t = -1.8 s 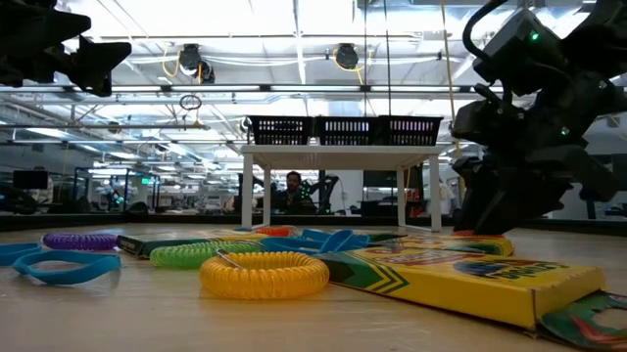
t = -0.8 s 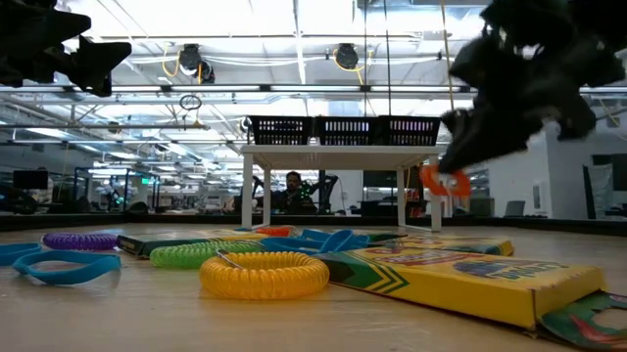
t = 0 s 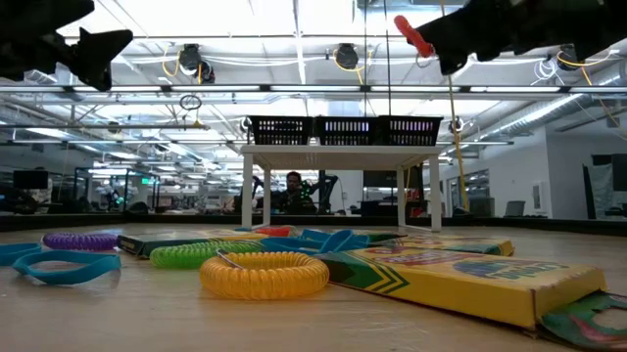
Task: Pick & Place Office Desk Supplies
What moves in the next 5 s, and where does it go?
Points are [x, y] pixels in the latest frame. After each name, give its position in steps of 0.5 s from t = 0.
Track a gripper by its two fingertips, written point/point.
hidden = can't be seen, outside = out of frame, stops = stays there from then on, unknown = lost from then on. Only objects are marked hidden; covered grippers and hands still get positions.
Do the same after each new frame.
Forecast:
red spiral keychain: [413, 37] [400, 51] [391, 67] [380, 59] [365, 45] [363, 43] [362, 47] [345, 30] [286, 59] [275, 115] [277, 128]
robot's left gripper: [130, 33]/[90, 2] [144, 46]/[121, 11] [166, 61]/[156, 32] [236, 71]/[240, 49] [321, 49]/[335, 29] [353, 56]/[371, 37] [358, 52]/[367, 41] [343, 27]/[347, 23] [289, 53]/[291, 52] [280, 108]/[283, 107] [279, 111]/[285, 109]
robot's right gripper: [410, 37]/[409, 38] [400, 51]/[399, 51] [391, 65]/[391, 65] [383, 62]/[383, 62] [367, 47]/[367, 47] [366, 40]/[366, 40] [365, 43]/[365, 43] [370, 37]/[369, 43] [406, 20]/[402, 33] [411, 25]/[407, 36] [410, 28]/[406, 39]

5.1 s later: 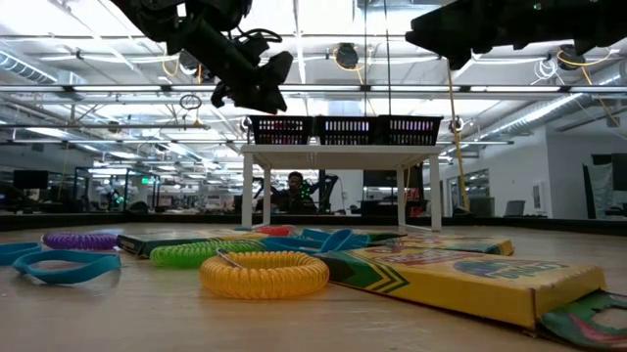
blue silicone wristband: [235, 231] [235, 231] [235, 231] [235, 231] [235, 231] [235, 231] [235, 231] [235, 231] [233, 231] [223, 229] [214, 228]
robot's left gripper: [277, 111]/[287, 108] [268, 68]/[284, 60] [236, 39]/[246, 23] [218, 93]/[226, 78] [201, 100]/[203, 83] [187, 115]/[187, 96] [182, 111]/[178, 87] [205, 164]/[206, 146] [200, 221]/[209, 219] [192, 249]/[200, 251] [191, 254]/[191, 254]
robot's right gripper: [410, 28]/[406, 38] [410, 28]/[406, 38] [410, 28]/[406, 38] [411, 33]/[407, 43] [412, 43]/[408, 52] [411, 47]/[408, 56] [411, 49]/[408, 58] [413, 58]/[411, 66] stops

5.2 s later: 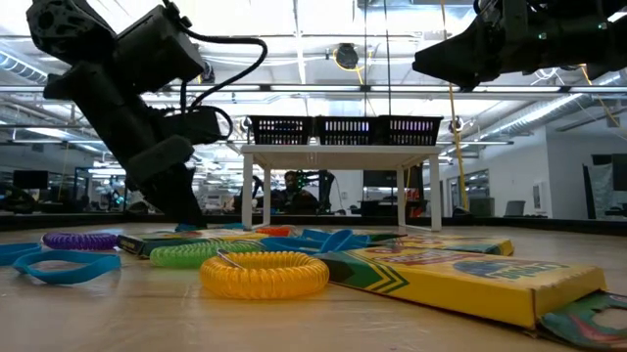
blue silicone wristband: [210, 228] [225, 176] [272, 102] [312, 58] [326, 58] [326, 58] [335, 62] [348, 72] [369, 89] [390, 107] hidden
robot's left gripper: [198, 238]/[198, 238] [227, 163]/[227, 163] [274, 90]/[274, 90] [312, 49]/[312, 49] [322, 51]/[322, 51] [323, 50]/[323, 50] [321, 50]/[322, 49] [302, 26]/[310, 13] [285, 57]/[298, 45] stops
robot's right gripper: [415, 59]/[413, 67] [415, 59]/[413, 67] [405, 65]/[402, 75] [366, 41]/[362, 60] [339, 45]/[336, 63] [335, 56]/[333, 65] [334, 60]/[334, 61] [345, 75]/[345, 75] [378, 80]/[378, 80] [399, 111]/[399, 111] [396, 108]/[402, 113]

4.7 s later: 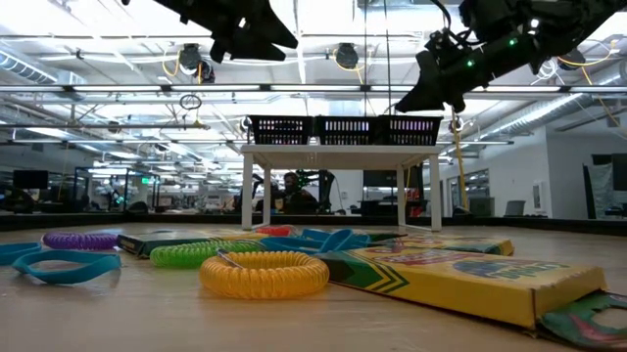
red spiral keychain: [275, 232] [275, 232] [275, 232] [275, 232] [275, 232] [275, 232] [274, 231] [258, 210] [268, 95] [276, 72] [277, 88]
robot's left gripper: [285, 57]/[298, 44] [286, 57]/[298, 44] [282, 56]/[285, 37] [254, 129]/[262, 117] [268, 207]/[284, 207] [258, 240]/[272, 247] [261, 251]/[262, 251] [267, 212]/[268, 212] [281, 102]/[282, 101] [282, 78]/[283, 77] [280, 88]/[280, 88]
robot's right gripper: [398, 109]/[399, 110] [391, 99]/[399, 106] [391, 40]/[388, 55] [392, 34]/[388, 49] [392, 35]/[388, 50] [392, 36]/[388, 50] [392, 37]/[388, 50] [392, 37]/[388, 50] [393, 40]/[389, 53] [393, 40]/[389, 53] [391, 35]/[387, 48]

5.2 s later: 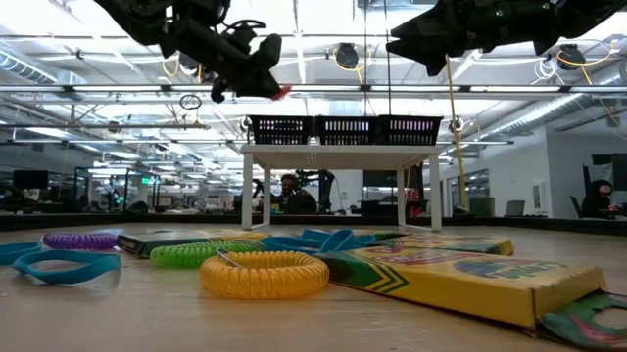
red spiral keychain: [280, 93] [280, 113] [279, 129] hidden hidden hidden hidden hidden hidden hidden hidden
yellow Crayola crayon box: [345, 238] [345, 238] [345, 238] [345, 238] [345, 238] [345, 238] [345, 238] [345, 238] [312, 197] [301, 133] [311, 99]
robot's left gripper: [278, 95]/[282, 93] [280, 96]/[291, 88] [297, 55]/[296, 36] [274, 134]/[286, 109] [269, 242]/[294, 225] [293, 236]/[316, 219] [283, 242]/[305, 227] [281, 244]/[282, 243] [295, 154]/[295, 154] [287, 83]/[287, 83] [291, 51]/[291, 51]
robot's right gripper: [392, 35]/[387, 48] [392, 37]/[388, 50] [392, 37]/[388, 50] [392, 37]/[388, 50] [392, 36]/[388, 50] [393, 35]/[388, 48] [393, 35]/[388, 48] [393, 35]/[388, 48] [394, 40]/[389, 53] [385, 41]/[376, 56] [355, 57]/[347, 72]

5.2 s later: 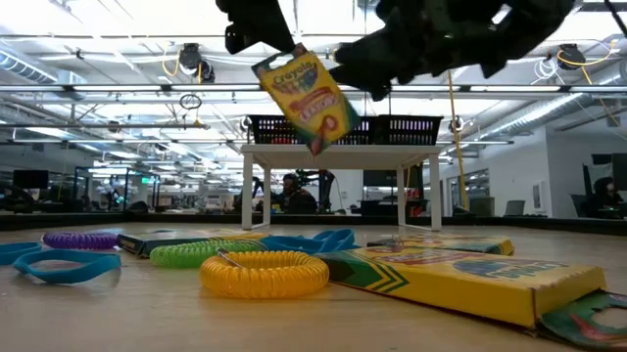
yellow Crayola crayon box: [308, 99] [304, 99] [312, 95] [318, 93] [320, 88] [323, 54] [330, 65] [339, 88] [345, 104] [344, 109] [347, 113]
robot's left gripper: [291, 51]/[291, 51] [292, 51]/[292, 51] [296, 47]/[296, 47] [302, 44]/[302, 43] [307, 17]/[307, 17] [300, 17]/[301, 16] [301, 19]/[302, 18] stops
robot's right gripper: [335, 58]/[328, 75] [319, 42]/[309, 61] [318, 52]/[312, 62] [315, 57]/[314, 58] [319, 56]/[318, 58] [324, 25]/[324, 27] [341, 51]/[341, 52] [348, 77]/[348, 78] [348, 81]/[349, 83] [347, 91]/[348, 94] [347, 93]/[348, 97]

